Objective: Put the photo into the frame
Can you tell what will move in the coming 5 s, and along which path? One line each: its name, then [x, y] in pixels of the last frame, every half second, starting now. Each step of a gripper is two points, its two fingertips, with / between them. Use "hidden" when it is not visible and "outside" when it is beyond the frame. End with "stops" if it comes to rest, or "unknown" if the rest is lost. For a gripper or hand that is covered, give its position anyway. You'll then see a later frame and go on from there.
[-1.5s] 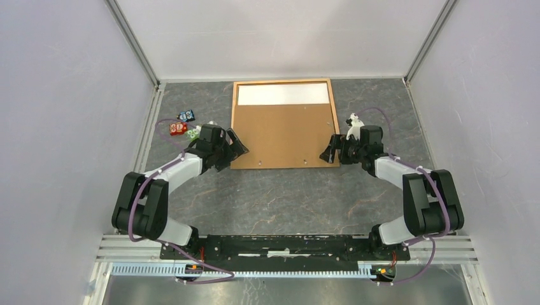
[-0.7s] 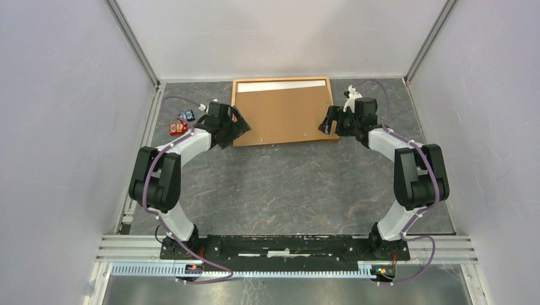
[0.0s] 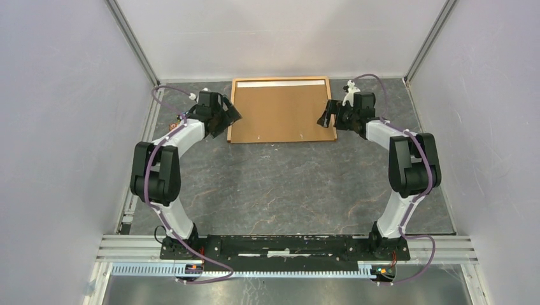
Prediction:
wooden picture frame: [282, 109] [286, 121] [289, 134] [292, 143] [292, 145] [292, 145] [292, 144] [290, 143] [288, 142] stops
brown backing board: [282, 113] [286, 126] [290, 139] [294, 149] [294, 151] [294, 151] [294, 150] [291, 147] [288, 142] stops
white photo sheet: [282, 110] [286, 122] [289, 135] [292, 143] [292, 146] [292, 146] [292, 145] [290, 144] hidden hidden hidden
robot's left gripper: [224, 129]/[240, 117] [229, 125]/[243, 113] [236, 153]/[249, 140] [237, 176]/[250, 165] [239, 171]/[244, 167] [242, 170]/[245, 168] [242, 170]/[244, 168] [241, 170]/[244, 168] [240, 171]/[242, 170] [239, 171]/[242, 169] [235, 175]/[241, 171]
robot's right gripper: [319, 122]/[337, 124] [319, 117]/[335, 120] [327, 143]/[345, 147] [342, 150]/[365, 154] [316, 182]/[329, 185] [315, 180]/[322, 183] [314, 178]/[320, 181] [312, 172]/[319, 175] [309, 166]/[315, 170] [305, 163]/[311, 167] [294, 159]/[313, 162]

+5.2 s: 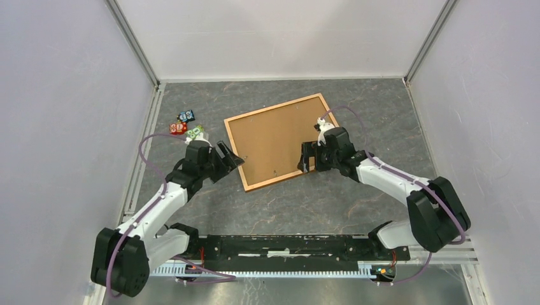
wooden picture frame: [285, 141] [285, 141] [287, 145] [290, 150] [295, 155] [293, 164] [288, 168] stops
brown backing board: [285, 141] [285, 141] [287, 145] [290, 150] [295, 155] [293, 164] [288, 168] stops
robot's left gripper: [229, 171]/[243, 161] [241, 114]/[258, 105] [250, 95]/[267, 89] [246, 122]/[261, 112] [249, 160]/[265, 153] [247, 176]/[261, 170] [246, 136]/[265, 128] [246, 140]/[264, 133] [244, 138]/[259, 131] [242, 142]/[255, 136] [242, 143]/[257, 137]
robot's right gripper: [299, 165]/[319, 162] [315, 168]/[334, 169] [314, 165]/[331, 167] [316, 157]/[332, 163] [322, 142]/[341, 143] [315, 147]/[335, 144] [317, 154]/[336, 153] [331, 158]/[331, 158] stops

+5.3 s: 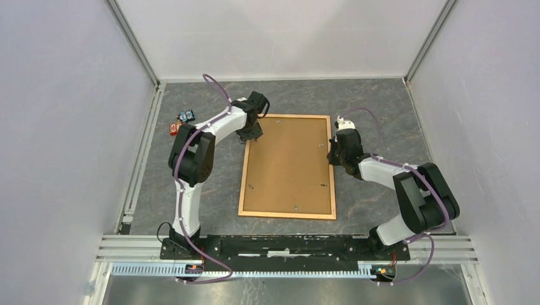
robot's left gripper: [245, 143]/[255, 139] [245, 142]/[251, 140] [246, 142]/[251, 140] [242, 145]/[254, 142] [244, 143]/[251, 142] [244, 143]/[247, 142] [230, 181]/[250, 174] [235, 196]/[252, 188] [240, 193]/[249, 190] [239, 192]/[244, 190] [238, 192]/[244, 189]

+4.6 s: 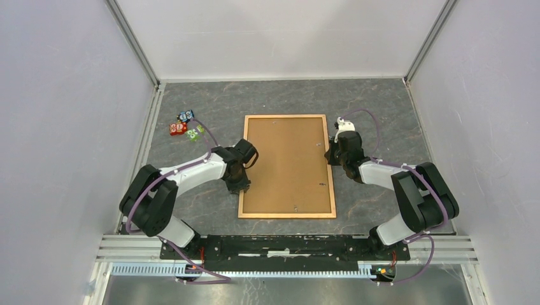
robot's left gripper: [239, 192]/[244, 190] [239, 191]/[243, 189] [237, 172]/[243, 170] [211, 162]/[234, 153] [227, 208]/[246, 195] [239, 220]/[258, 205] [239, 201]/[256, 187] [233, 157]/[253, 150] [231, 171]/[253, 167] [225, 178]/[243, 176] [229, 179]/[239, 178]
robot's right gripper: [328, 155]/[328, 155] [328, 155]/[328, 155] [332, 160]/[332, 160] [320, 153]/[343, 150] [303, 114]/[323, 107] [307, 118]/[325, 113] [320, 130]/[329, 128] [343, 152]/[347, 152] [337, 152]/[341, 152] stops

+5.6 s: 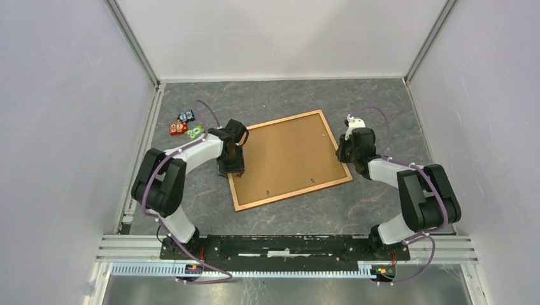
wooden picture frame: [285, 159] [285, 159] [285, 159] [284, 160] [282, 159] [283, 148] [284, 145] [284, 145] [289, 154] stops
brown backing board: [285, 159] [285, 159] [285, 159] [284, 160] [282, 159] [283, 148] [284, 145] [284, 145] [289, 154] stops
robot's left gripper: [228, 177]/[240, 175] [228, 176]/[236, 174] [227, 177]/[232, 173] [225, 180]/[230, 174] [225, 169]/[243, 159] [223, 126]/[245, 121] [228, 167]/[247, 158] [237, 180]/[254, 170] [240, 164]/[256, 152] [235, 152]/[253, 145] [231, 152]/[248, 141]
robot's right gripper: [337, 152]/[340, 152] [337, 152]/[340, 152] [337, 152]/[340, 152] [336, 152]/[338, 152] [335, 154]/[338, 154] [322, 167]/[342, 165] [302, 109]/[321, 101] [293, 114]/[307, 108] [314, 129]/[319, 127] [325, 143]/[325, 143] [325, 143]/[325, 143]

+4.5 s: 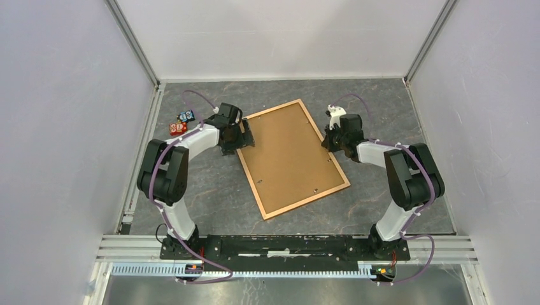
robot's left gripper: [235, 152]/[253, 145] [231, 152]/[248, 142] [234, 157]/[246, 145] [233, 157]/[246, 144] [236, 155]/[245, 146] [236, 154]/[244, 147] [236, 153]/[236, 153] [232, 149]/[246, 142] [227, 156]/[242, 146] [227, 159]/[241, 148] [233, 154]/[236, 152]

